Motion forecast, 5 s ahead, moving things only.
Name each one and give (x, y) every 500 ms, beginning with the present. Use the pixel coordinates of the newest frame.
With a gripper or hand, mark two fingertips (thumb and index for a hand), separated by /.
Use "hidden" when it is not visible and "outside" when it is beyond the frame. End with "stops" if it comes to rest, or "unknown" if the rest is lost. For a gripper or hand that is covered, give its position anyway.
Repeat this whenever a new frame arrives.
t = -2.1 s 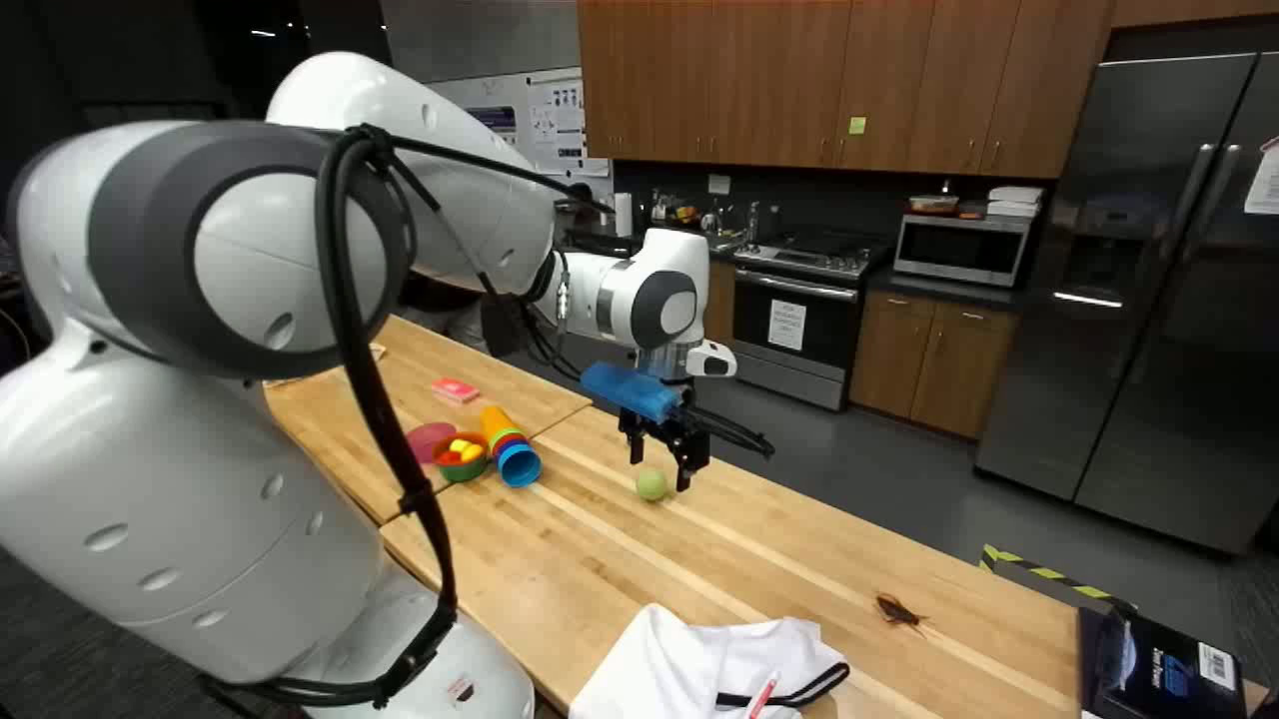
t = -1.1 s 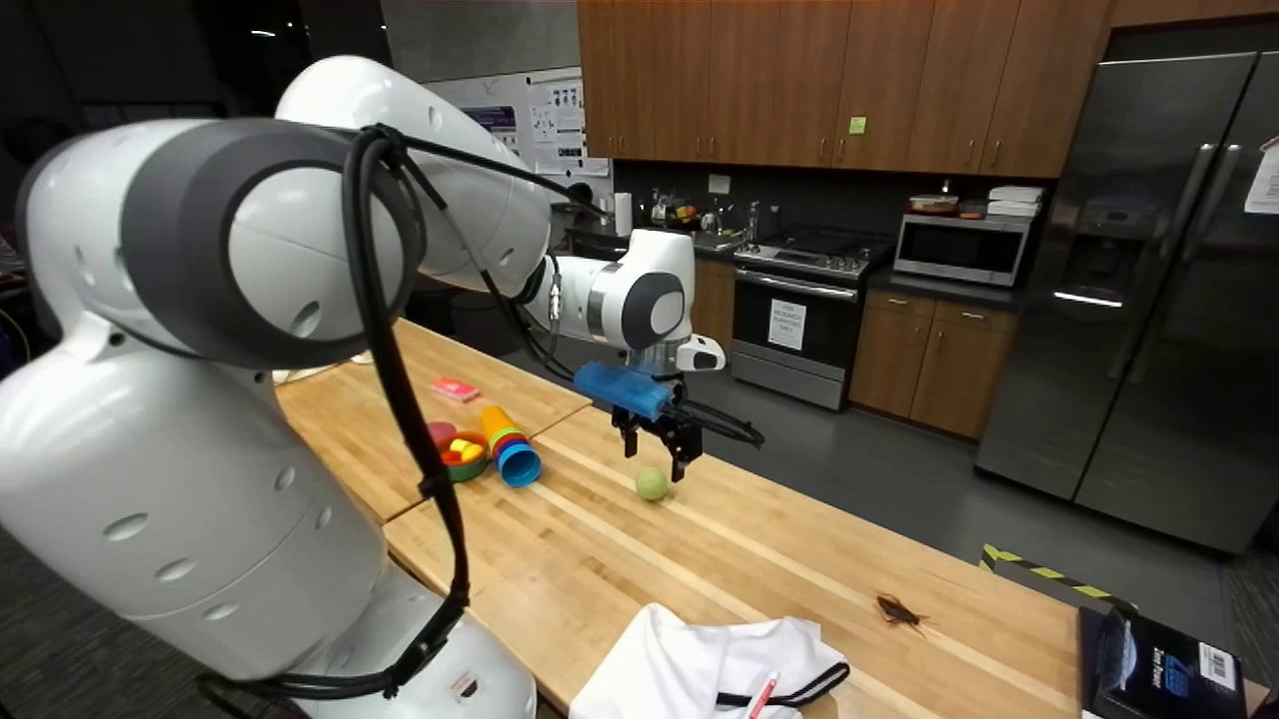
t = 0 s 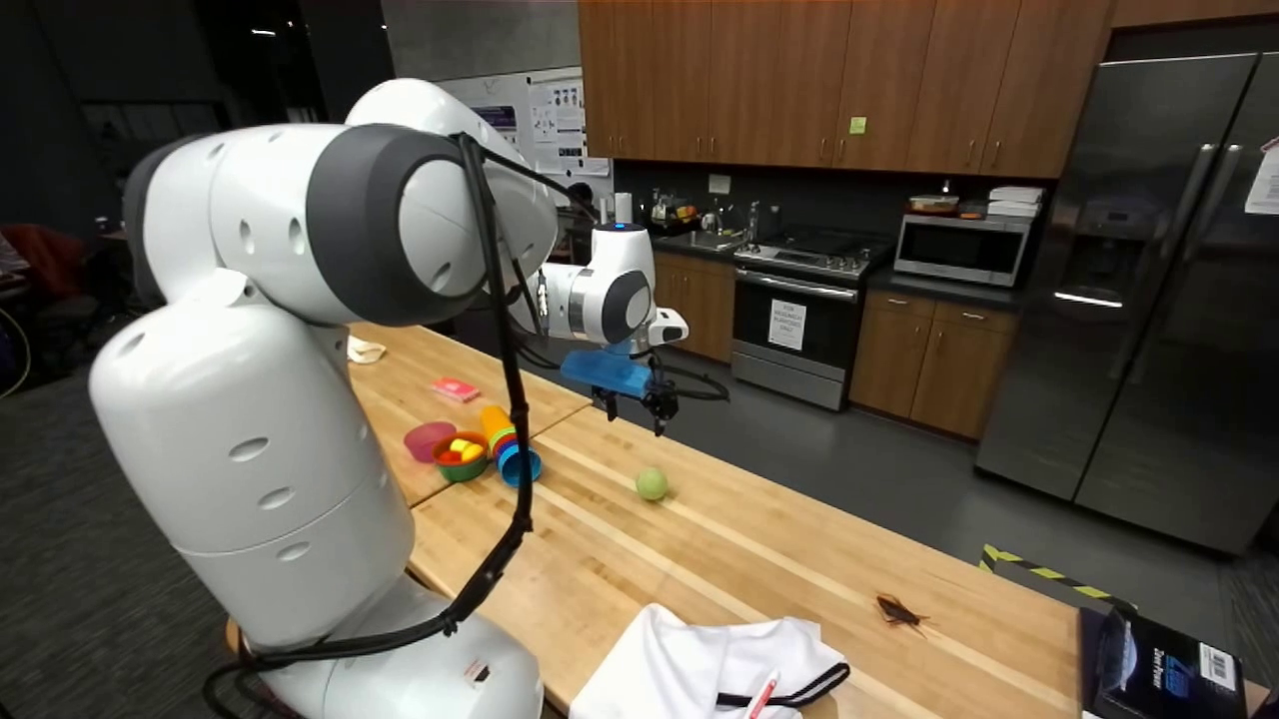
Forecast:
gripper: (657, 434)/(614, 421) (657, 434)/(614, 421) (657, 434)/(614, 421) (657, 433)/(614, 421) (658, 413)/(614, 401) (654, 386)/(611, 375) (657, 366)/(616, 354) (652, 380)/(612, 367) (631, 353)/(592, 340) stops

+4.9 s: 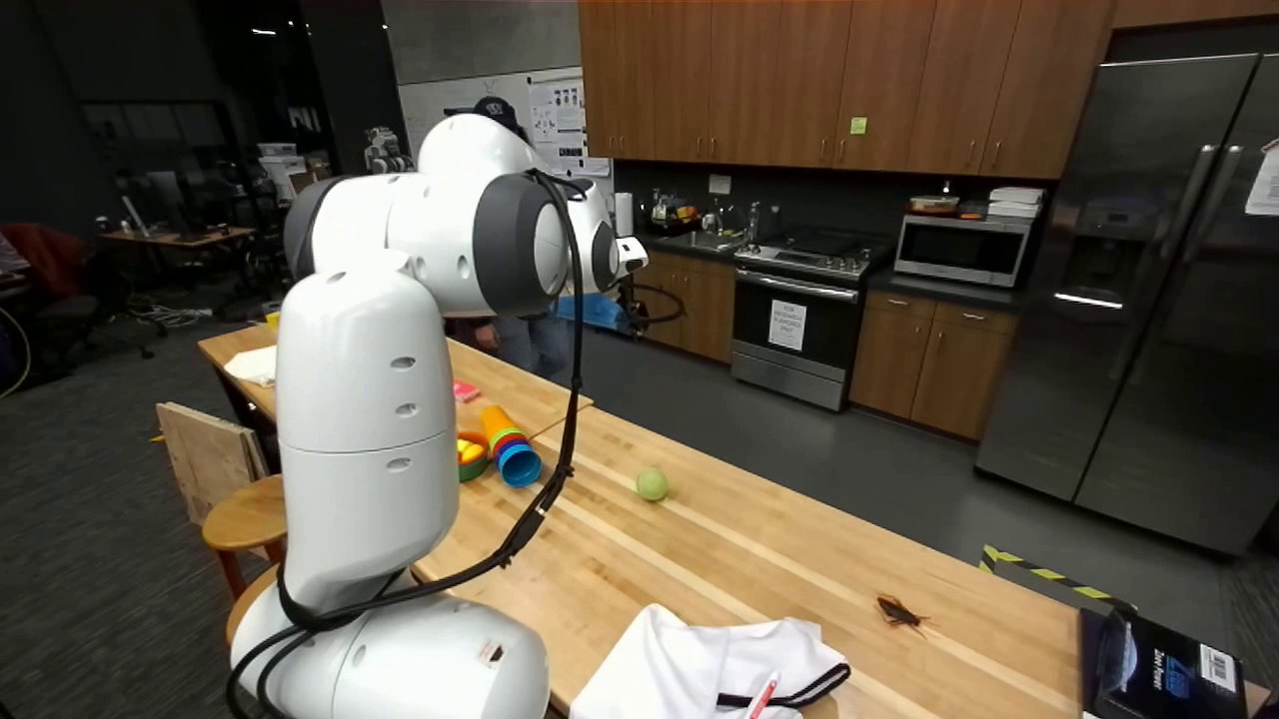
human hand on the left: (494, 340)/(490, 347) (560, 354)/(556, 360) (600, 367)/(594, 373) outside outside outside outside (699, 377)/(693, 385) stops
human hand on the right: outside (656, 319)/(662, 325) (719, 342)/(723, 350) (771, 366)/(775, 374) (822, 390)/(826, 398) (859, 409)/(863, 417) (839, 408)/(843, 416) (826, 407)/(830, 415) stops
gripper: (637, 341)/(600, 333) (641, 365)/(607, 356) (626, 383)/(595, 374) (641, 395)/(610, 385) (657, 411)/(623, 398) (636, 427)/(601, 410) (620, 434)/(585, 417) (625, 413)/(595, 392) (605, 402)/(573, 381) (607, 408)/(569, 391) (604, 407)/(566, 390)

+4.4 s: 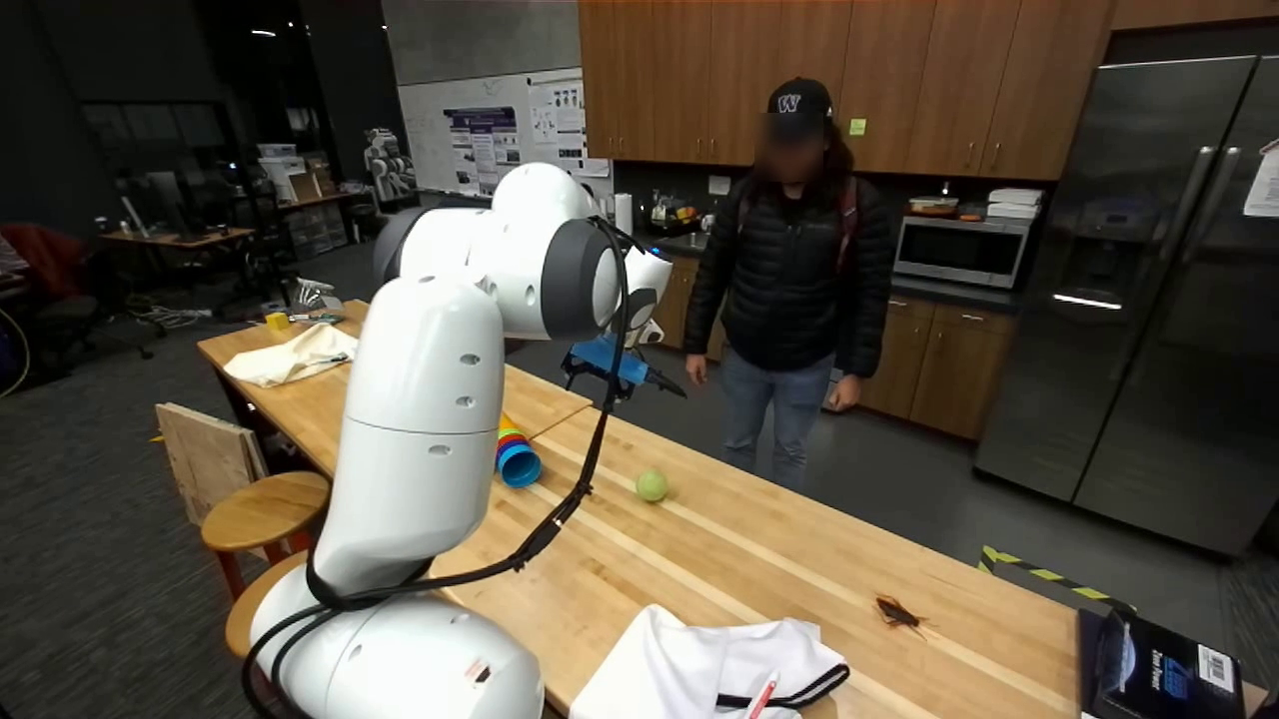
human hand on the left: (705, 377)/(699, 383) (706, 377)/(700, 384) (707, 377)/(701, 385) (728, 387)/(722, 395) (791, 414)/(785, 423) (854, 441)/(848, 451) (989, 494)/(982, 504) (1211, 510)/(1201, 520) outside outside outside
human hand on the right: (827, 403)/(833, 411) (828, 403)/(833, 411) (829, 402)/(833, 410) (849, 403)/(853, 411) (910, 409)/(911, 417) (971, 414)/(970, 422) (1063, 427)/(1065, 435) outside outside outside outside
gripper: (606, 407)/(568, 390) (604, 407)/(566, 390) (604, 407)/(566, 390) (605, 410)/(567, 392) (614, 415)/(576, 400) (614, 441)/(576, 428) (652, 466)/(612, 459) (667, 464)/(628, 460) (667, 468)/(634, 464) (654, 470)/(645, 469) (645, 474)/(645, 474)

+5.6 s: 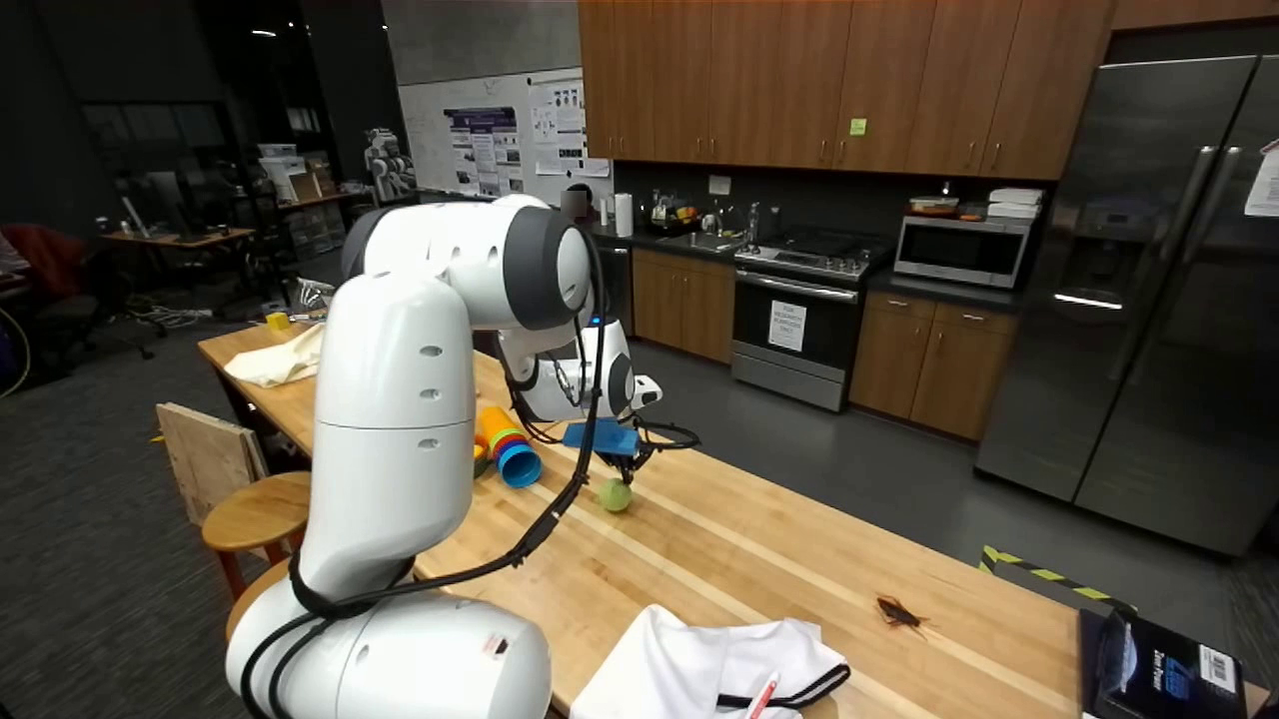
green tennis ball: (616, 495) (602, 492) (594, 489) (594, 489) (595, 489) (596, 489) (602, 491) (601, 479) (598, 461) (597, 449) (626, 506)
gripper: (628, 481)/(628, 481) (615, 458)/(613, 457) (597, 442)/(583, 438) (611, 464)/(576, 458) (599, 466)/(560, 461) (614, 474)/(575, 476) (618, 485)/(589, 487) (625, 490)/(598, 492) (630, 456)/(603, 452) (614, 448)/(590, 439) (641, 506)/(615, 491)

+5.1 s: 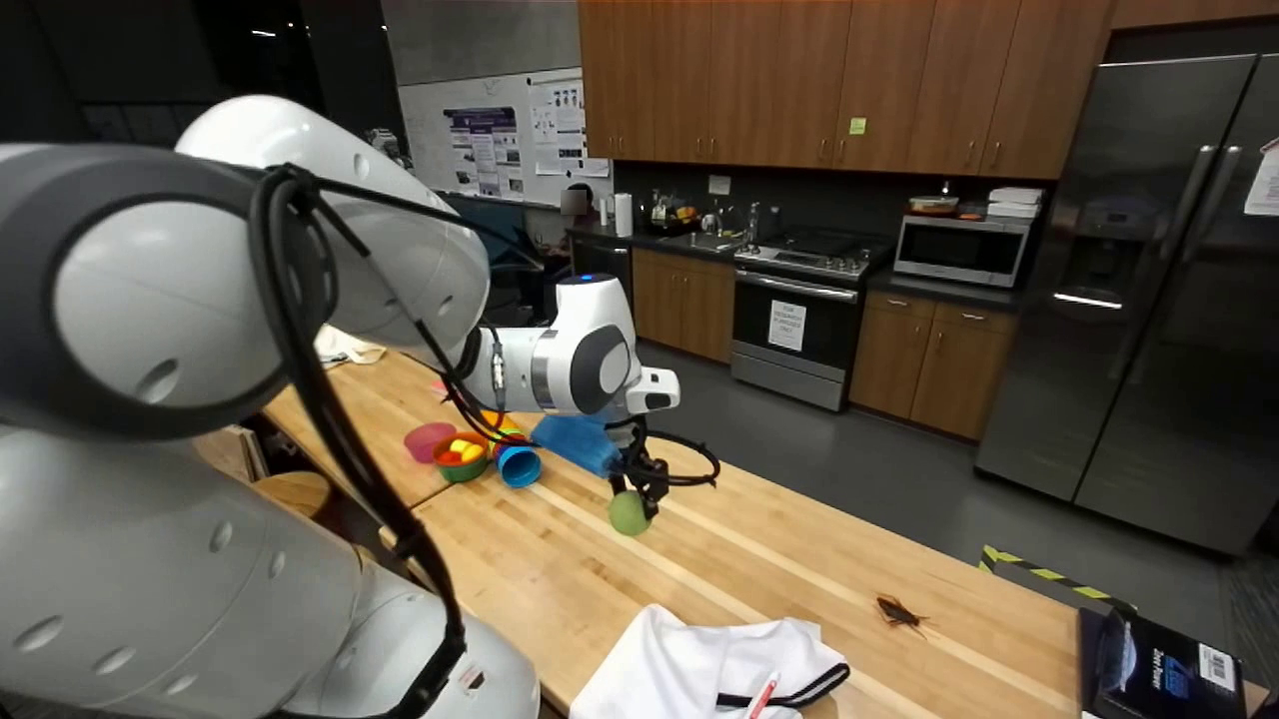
green tennis ball: (630, 513) (674, 553) (646, 573) (610, 562) (594, 545) (591, 527) (579, 521) (567, 521) (556, 521) (548, 529) (546, 529)
gripper: (650, 514)/(623, 499) (699, 555)/(662, 542) (666, 569)/(627, 564) (625, 552)/(588, 555) (610, 544)/(575, 549) (609, 515)/(576, 517) (592, 510)/(560, 513) (581, 499)/(549, 503) (569, 512)/(539, 518) (561, 517)/(528, 526) (560, 512)/(516, 524)

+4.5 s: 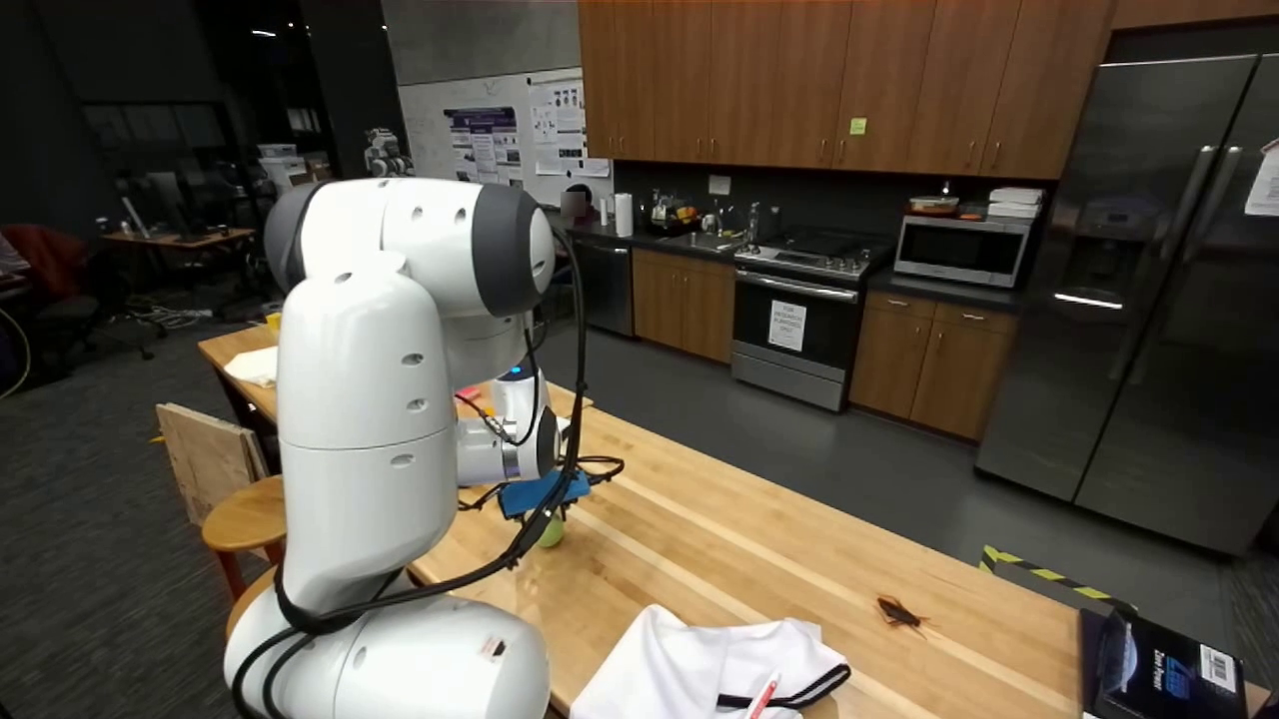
gripper: (561, 517)/(527, 527) (559, 510)/(515, 522) (555, 450)/(512, 456) (648, 431)/(603, 434) (675, 518)/(625, 517) (663, 547)/(609, 542) (659, 549)/(606, 545) (654, 561)/(602, 554) (633, 590)/(586, 571) stops

